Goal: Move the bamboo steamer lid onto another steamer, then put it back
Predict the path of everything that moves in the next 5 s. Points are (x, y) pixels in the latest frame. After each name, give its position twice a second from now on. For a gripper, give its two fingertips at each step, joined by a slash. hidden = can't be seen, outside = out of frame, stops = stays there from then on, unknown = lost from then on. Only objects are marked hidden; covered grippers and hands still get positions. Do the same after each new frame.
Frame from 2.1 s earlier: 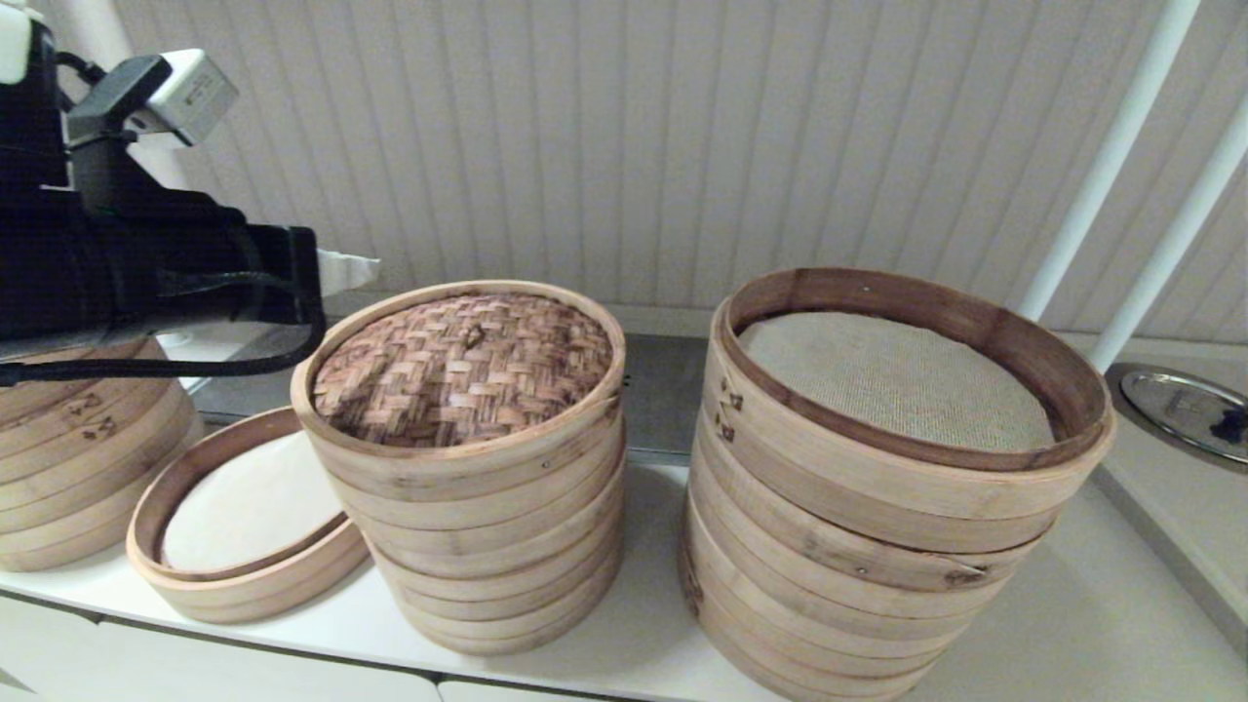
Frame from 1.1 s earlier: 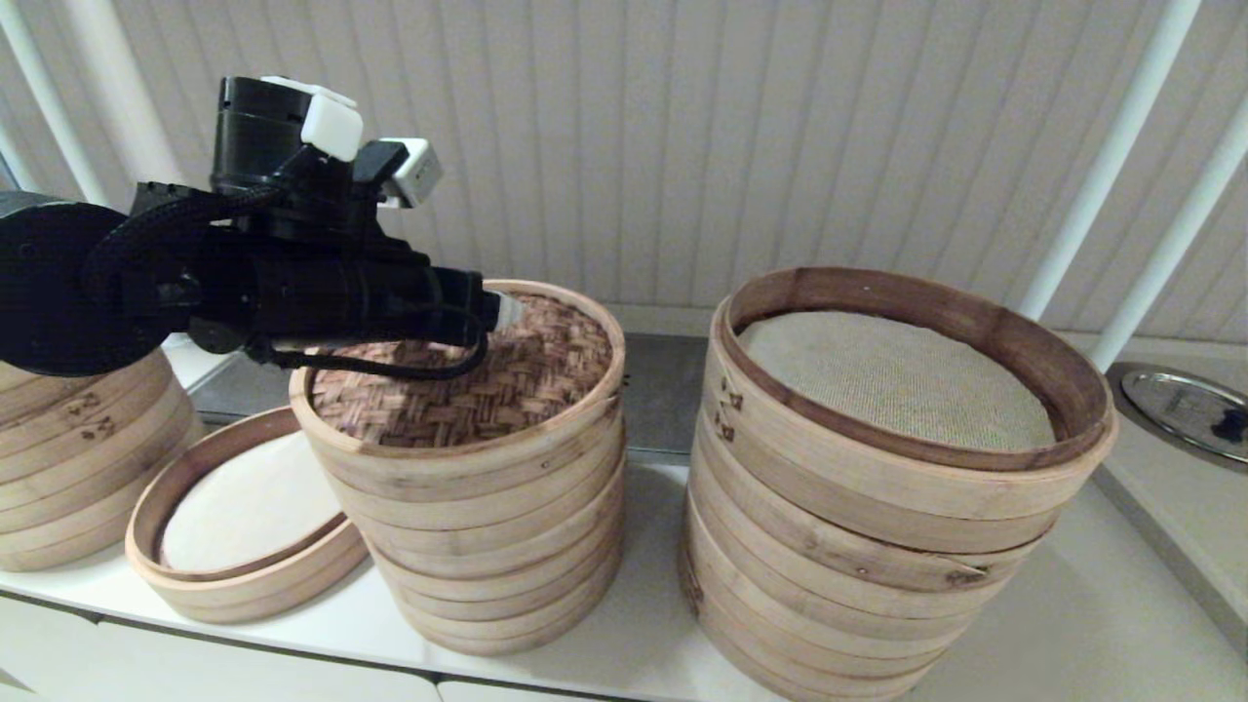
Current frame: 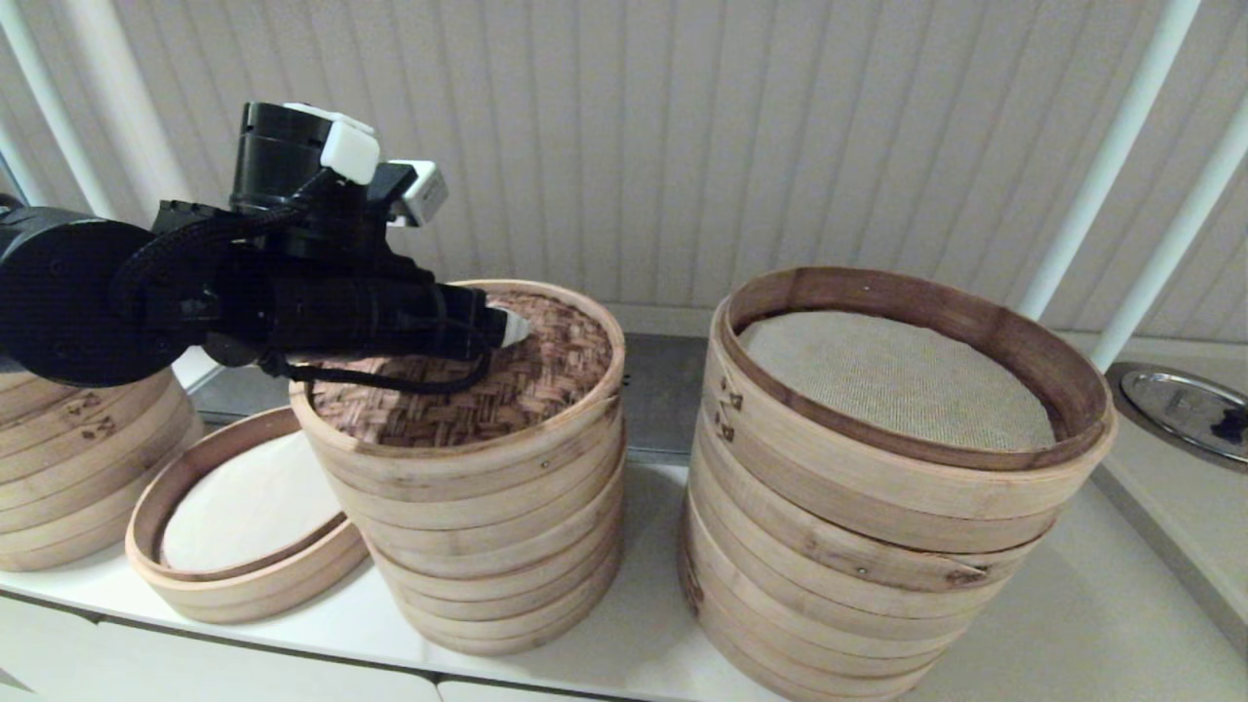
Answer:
woven bamboo steamer lid: (460, 384) (460, 384) (460, 384) (460, 384) (460, 384) (455, 379) (450, 374) (443, 360) (402, 349) (329, 349) (228, 358)
robot's left gripper: (431, 308)/(529, 323) (413, 307)/(515, 324) (419, 308)/(520, 325) (431, 309)/(532, 327) (457, 317)/(506, 326) (474, 323)/(477, 324) (473, 298)/(476, 299) (458, 282)/(461, 283) (427, 270)/(430, 270) (347, 266)/(351, 266) (251, 277)/(255, 277)

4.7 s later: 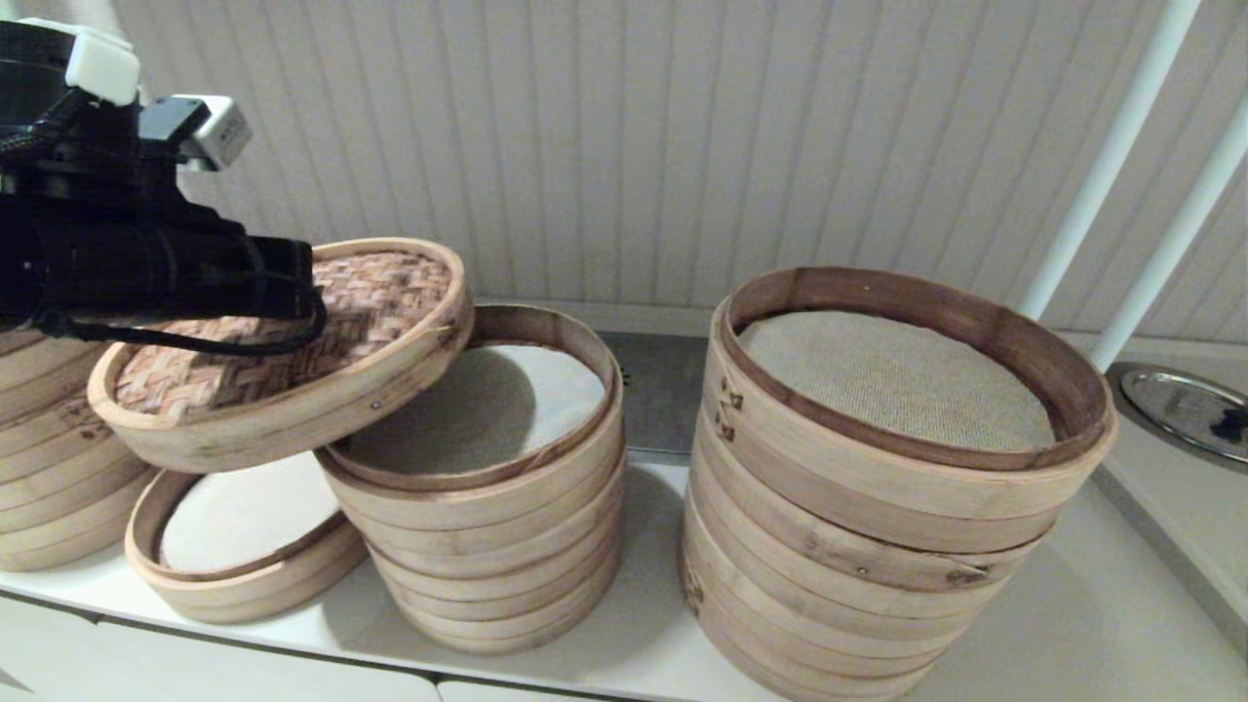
woven bamboo steamer lid: (283, 353) (180, 362) (136, 385) (107, 408) (111, 429) (142, 445) (187, 458) (200, 468) stops
robot's left gripper: (301, 272)/(305, 272) (192, 276)/(196, 276) (101, 285)/(106, 285) (89, 323)/(94, 323) (107, 357)/(111, 356) (144, 376)/(148, 376) (200, 395)/(204, 395) (213, 411)/(216, 411) (206, 403)/(210, 403) stops

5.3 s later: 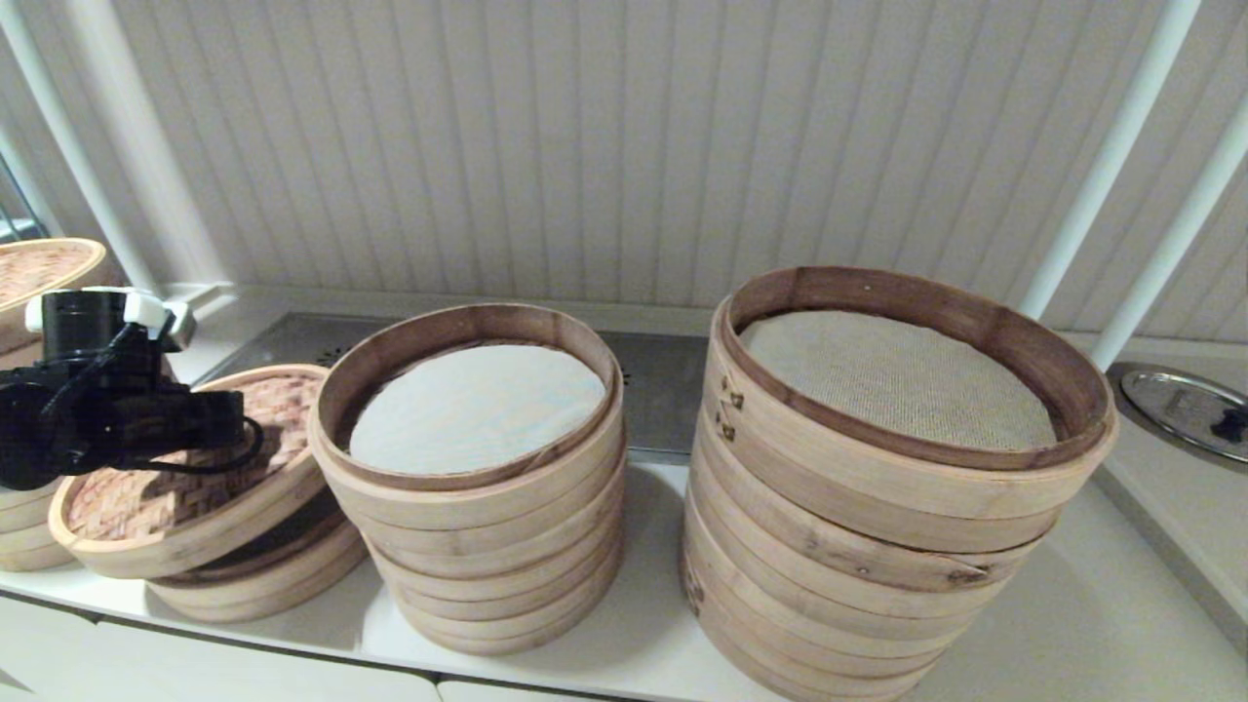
woven bamboo steamer lid: (201, 470) (225, 473) (234, 474) (239, 475) stops
robot's left gripper: (207, 412)/(210, 412) (230, 417)/(233, 417) (234, 422)/(237, 422) (247, 418)/(250, 418) (252, 426)/(255, 426) (252, 431)/(255, 431) (256, 431)/(259, 431) (261, 431)/(264, 431) (233, 425)/(290, 426) (176, 376)/(269, 377) (142, 332)/(144, 332)

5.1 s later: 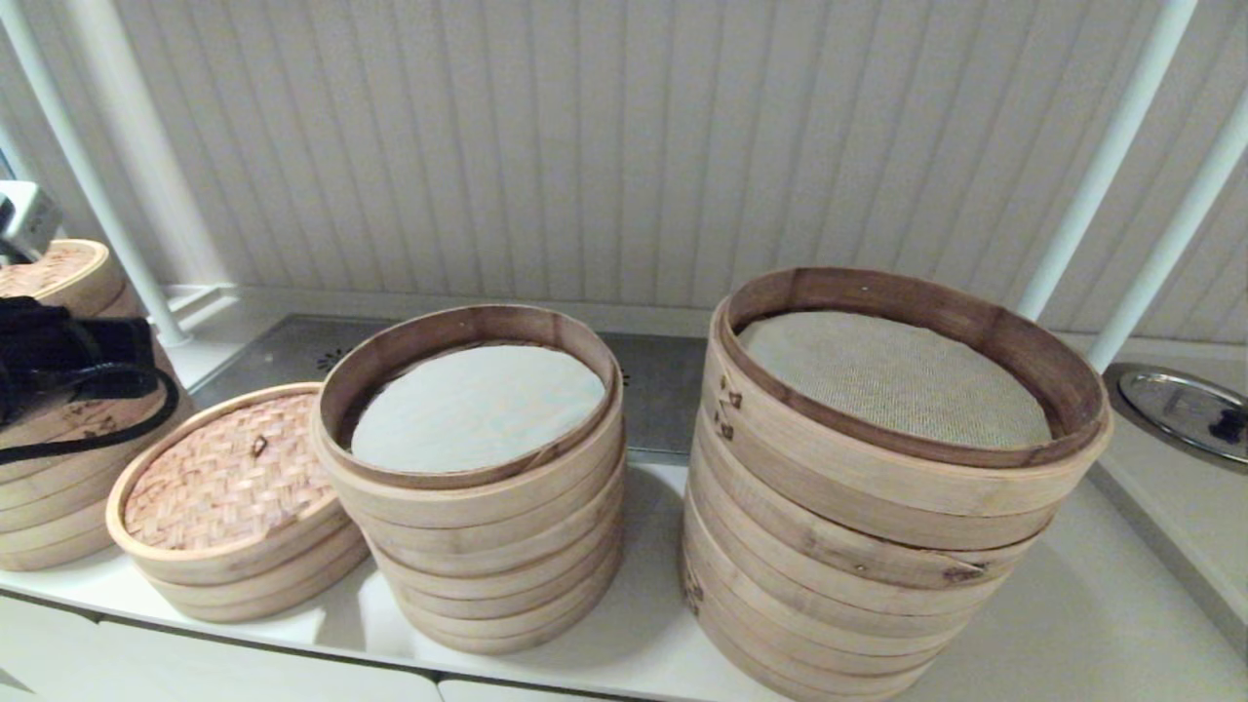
robot's left gripper: (129, 327)/(132, 327) (36, 414)/(38, 414) outside outside stops

